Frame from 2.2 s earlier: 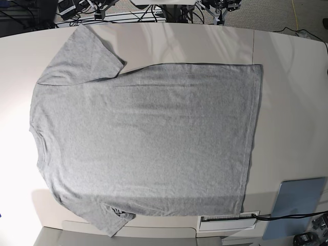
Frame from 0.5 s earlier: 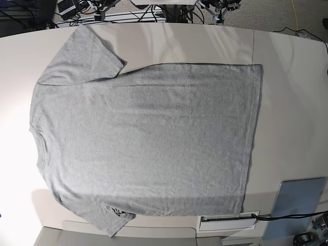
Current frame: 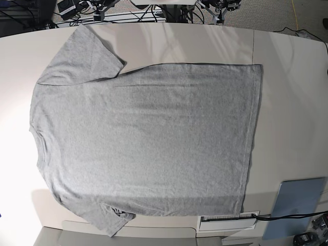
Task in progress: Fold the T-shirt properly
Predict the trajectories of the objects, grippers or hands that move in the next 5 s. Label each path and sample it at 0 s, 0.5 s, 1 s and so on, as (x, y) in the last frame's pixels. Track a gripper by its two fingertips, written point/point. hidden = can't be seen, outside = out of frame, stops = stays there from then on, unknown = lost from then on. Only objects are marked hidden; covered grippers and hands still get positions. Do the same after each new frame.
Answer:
robot's left gripper: (218, 8)/(210, 9) (220, 4)/(212, 3) (244, 4)/(235, 1) (260, 46)/(251, 37) (255, 82)/(244, 68) (249, 91)/(241, 77) (248, 99)/(240, 85) (251, 100)/(244, 87) (256, 96)/(249, 83) (251, 90)/(250, 87) (251, 89)/(250, 88)
robot's right gripper: (105, 8)/(101, 8) outside outside (56, 14)/(51, 17) (41, 31)/(36, 34) (22, 47)/(16, 49) (34, 45)/(20, 52) (35, 60)/(22, 68) (34, 64)/(21, 73) (39, 52)/(27, 63) (46, 40)/(38, 52)

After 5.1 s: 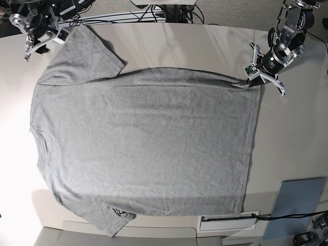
grey T-shirt: (141, 135) (141, 136) (141, 136) (141, 136) (140, 134) (141, 111) (141, 108) (140, 112) (141, 124) (142, 130) (142, 132)
robot's left gripper: (251, 89)/(250, 88) (251, 90)/(251, 88) (251, 90)/(251, 88) (251, 90)/(251, 88) (252, 87)/(251, 85) (257, 58)/(257, 57) (257, 51)/(256, 49) (263, 71)/(262, 70) (261, 98)/(260, 97) (263, 110)/(262, 109) (268, 119)/(266, 118)
robot's right gripper: (45, 42)/(39, 55) (52, 54)/(48, 67) (54, 50)/(50, 63) (58, 64)/(56, 72) (53, 61)/(52, 62) (44, 37)/(44, 38) (41, 30)/(41, 31) (32, 58)/(32, 59) (38, 87)/(37, 87) (40, 110)/(40, 111) (50, 122)/(49, 123)

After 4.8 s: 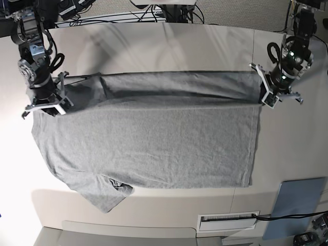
grey T-shirt: (142, 131) (142, 132) (142, 132) (142, 132) (143, 128) (145, 114) (147, 106) (149, 98) (148, 92) stops
robot's left gripper: (267, 118)/(265, 117) (268, 119)/(266, 118) (274, 127)/(260, 118) (250, 111)/(250, 111) (245, 93)/(245, 93) (253, 76)/(252, 76) (263, 75)/(263, 75) (263, 63)/(263, 63) (260, 57)/(260, 57) (279, 122)/(269, 118) (280, 153)/(270, 153)
robot's right gripper: (47, 116)/(46, 117) (49, 122)/(48, 122) (43, 120)/(36, 126) (45, 111)/(44, 111) (48, 85)/(48, 85) (52, 67)/(52, 67) (43, 75)/(43, 75) (35, 54)/(34, 55) (33, 52)/(33, 52) (24, 98)/(19, 100) (27, 114)/(16, 115)

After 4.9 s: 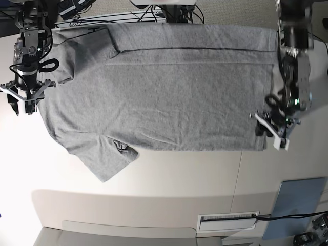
grey T-shirt: (149, 91) (149, 91) (149, 91) (149, 91) (149, 91) (149, 91) (150, 91) (150, 86) (150, 69) (151, 65) (151, 65)
robot's left gripper: (276, 148)/(266, 147) (277, 156)/(268, 157) (272, 154)/(263, 155) (261, 155)/(260, 155) (261, 154)/(260, 154) (262, 153)/(261, 153) (263, 154)/(262, 154) (266, 147)/(265, 147) (269, 117)/(268, 116) (268, 97)/(267, 96) (269, 96)/(268, 95)
robot's right gripper: (25, 114)/(14, 116) (49, 114)/(38, 117) (56, 114)/(45, 117) (52, 130)/(41, 132) (50, 161)/(41, 161) (57, 149)/(49, 152) (54, 151)/(53, 151) (37, 146)/(37, 146) (28, 105)/(27, 105) (27, 83)/(26, 83) (29, 72)/(28, 72)

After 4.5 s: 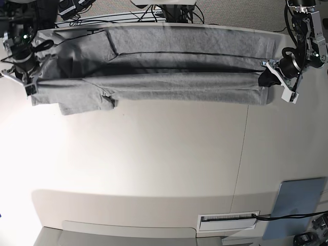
grey T-shirt: (151, 65) (151, 65) (151, 64) (151, 64) (151, 64) (151, 64) (156, 64) (173, 65) (151, 66) (139, 65) (137, 65)
robot's left gripper: (268, 97)/(267, 96) (269, 96)/(268, 95) (268, 95)/(267, 94) (269, 94)/(261, 90) (271, 94)/(263, 91) (277, 90)/(265, 89) (263, 83)/(261, 82) (281, 93)/(279, 93) (210, 86)/(207, 85) (164, 76)/(162, 74) (154, 90)/(138, 77)
robot's right gripper: (27, 83)/(26, 83) (29, 72)/(28, 72) (27, 68)/(26, 68) (33, 68)/(25, 70) (32, 79)/(23, 81) (30, 81)/(22, 83) (30, 82)/(22, 84) (30, 82)/(22, 84) (31, 82)/(22, 84) (31, 81)/(22, 83) (38, 78)/(29, 80)

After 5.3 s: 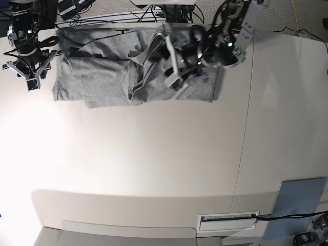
grey T-shirt: (137, 65) (137, 65) (137, 65) (137, 65) (137, 65) (137, 65) (137, 65) (120, 66) (106, 66) (119, 67) (133, 66)
robot's left gripper: (171, 80)/(156, 67) (138, 53)/(126, 39) (118, 75)/(106, 59) (179, 110)/(165, 100) (182, 103)/(168, 93) (182, 103)/(168, 92) (185, 103)/(171, 92) (186, 103)/(171, 93) (195, 96)/(180, 85) (186, 82)/(172, 73) (183, 81)/(169, 72)
robot's right gripper: (39, 77)/(31, 79) (39, 77)/(31, 79) (39, 75)/(30, 78) (46, 63)/(39, 64) (54, 59)/(45, 61) (53, 74)/(42, 75) (73, 71)/(64, 71) (74, 68)/(73, 68) (40, 81)/(39, 81) (86, 81)/(83, 83) (148, 70)/(146, 72)

